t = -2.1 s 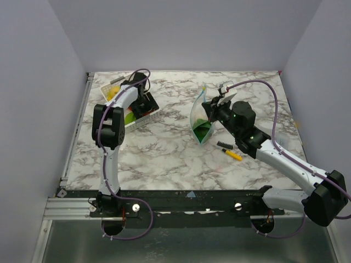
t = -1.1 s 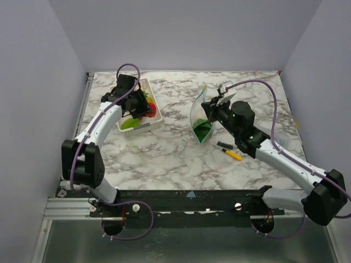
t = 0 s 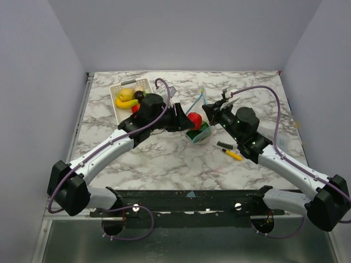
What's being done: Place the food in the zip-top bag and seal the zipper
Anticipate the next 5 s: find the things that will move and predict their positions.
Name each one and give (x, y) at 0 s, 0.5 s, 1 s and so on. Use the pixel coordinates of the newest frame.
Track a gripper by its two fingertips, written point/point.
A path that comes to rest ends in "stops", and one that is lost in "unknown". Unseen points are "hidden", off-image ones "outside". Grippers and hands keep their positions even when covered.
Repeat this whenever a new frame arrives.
round red fruit: (194, 121) (201, 119) (201, 119) (202, 118) (200, 114) (195, 116) stops
robot's left gripper: (188, 125)/(194, 124) (188, 118)/(200, 117) (175, 118)/(188, 118) (201, 121)/(203, 121) (190, 122)/(197, 122) (177, 115)/(192, 117) (132, 120)/(150, 114) (129, 115)/(144, 108) (135, 107)/(149, 101) (127, 119)/(142, 115) (125, 120)/(142, 121)

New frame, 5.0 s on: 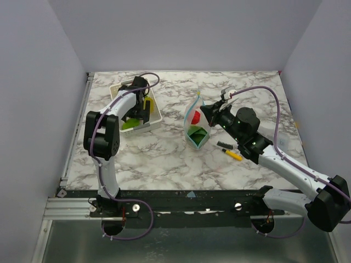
green star fruit: (131, 124) (130, 126) (134, 118) (152, 113) (180, 112) (197, 114) (198, 120) stops
dark green leafy vegetable: (197, 135) (197, 135) (197, 135) (198, 136) (200, 136) (201, 137) (200, 137) (201, 138) (203, 138) stops
robot's left gripper: (125, 121)/(142, 123) (127, 124)/(136, 125) (127, 114)/(136, 114) (160, 101)/(168, 103) (189, 105)/(196, 110) (192, 108)/(199, 112) (188, 109)/(204, 116) (176, 112)/(190, 115) (192, 120)/(196, 121) (176, 121)/(190, 123) (143, 114)/(159, 108)

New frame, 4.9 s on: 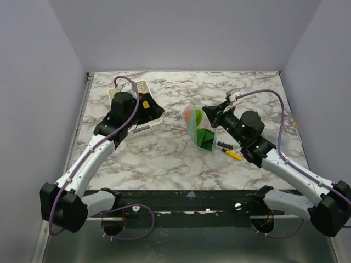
white plastic basket: (135, 109) (135, 110) (135, 113) (135, 117) (135, 117) stops
red-orange mango: hidden hidden hidden (133, 127) (131, 126) (130, 126) (132, 126) (135, 130) (139, 132) (140, 134) (144, 137)
yellow star fruit: (148, 110) (148, 110) (149, 113) (150, 119) stops
yellow banana: hidden hidden (124, 107) hidden hidden (128, 115) (128, 117) hidden (129, 116) hidden hidden
round yellow fruit: hidden hidden (123, 100) hidden hidden hidden hidden (126, 106) hidden (126, 106) (125, 108)
robot's left gripper: (147, 115)/(164, 110) (139, 112)/(155, 106) (132, 140)/(148, 132) (133, 127)/(147, 122) (127, 125)/(143, 122) (120, 122)/(137, 115) (124, 123)/(140, 117) (127, 131)/(141, 125) (131, 135)/(147, 131) (128, 134)/(144, 125) (137, 144)/(144, 128)

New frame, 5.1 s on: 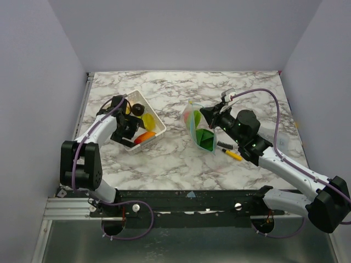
red-orange mango: (145, 138) (144, 137) (144, 136) (145, 135) (143, 132) (142, 118) (182, 116) (200, 117) (195, 120) (193, 122) (195, 123)
dark green leafy vegetable: (205, 139) (204, 139) (204, 139) (203, 139) (203, 139) (203, 139) (203, 139) (204, 139) (202, 140) (197, 139) (197, 139)
robot's left gripper: (137, 144)/(144, 129) (133, 136)/(139, 124) (129, 134)/(137, 122) (137, 138)/(143, 128) (137, 133)/(140, 126) (132, 116)/(136, 110) (183, 109)/(189, 111) (195, 109)/(201, 113) (189, 114)/(196, 116) stops

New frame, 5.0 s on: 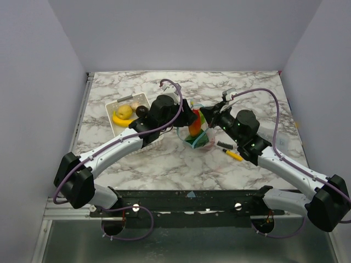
round red fruit: hidden hidden hidden hidden (189, 122) (193, 113) (192, 113) (192, 113) (192, 114) stops
green star fruit: (199, 118) (199, 118) hidden hidden (191, 125) hidden (199, 115) stops
red-orange mango: (195, 123) (195, 121) (198, 121) (198, 122) (199, 123) (200, 116) (196, 116) (196, 117) stops
yellow star fruit: hidden (150, 127) (150, 127) (150, 127) (150, 127) (150, 127) (150, 127) (150, 128) (148, 125) (156, 111) (190, 129)
dark green leafy vegetable: (197, 139) (198, 138) (196, 137) (203, 140) (208, 140) (206, 134) (204, 134) (204, 135) (204, 136) (205, 136) (207, 136)
robot's left gripper: (188, 116)/(196, 116) (183, 117)/(195, 117) (193, 115)/(199, 115) (176, 118)/(187, 119) (190, 123)/(197, 124) (144, 114)/(160, 111) (137, 119)/(149, 114) (142, 130)/(153, 123) (146, 128)/(152, 125) (146, 116)/(153, 113) (185, 131)/(191, 130)
robot's right gripper: (201, 108)/(201, 107) (201, 108)/(201, 108) (201, 109)/(201, 109) (200, 108)/(201, 108) (200, 108)/(200, 108) (206, 98)/(206, 98) (201, 100)/(202, 100) (203, 103)/(203, 103) stops

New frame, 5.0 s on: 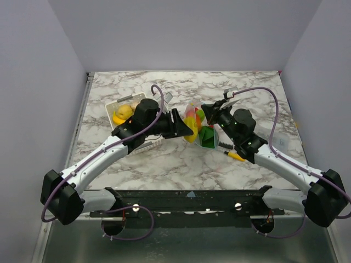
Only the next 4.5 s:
yellow star fruit: (190, 129) (203, 130) (203, 128) stops
yellow banana: (124, 121) (124, 121) (124, 121) (125, 121) (126, 122) (128, 122) (128, 123) (128, 123) (128, 124) (133, 118)
robot's left gripper: (187, 133)/(193, 132) (199, 133)/(205, 131) (197, 128)/(208, 123) (181, 126)/(191, 125) (135, 117)/(154, 114) (130, 121)/(142, 109) (136, 117)/(145, 106) (137, 116)/(144, 104) (138, 118)/(143, 105) (143, 112)/(146, 103)

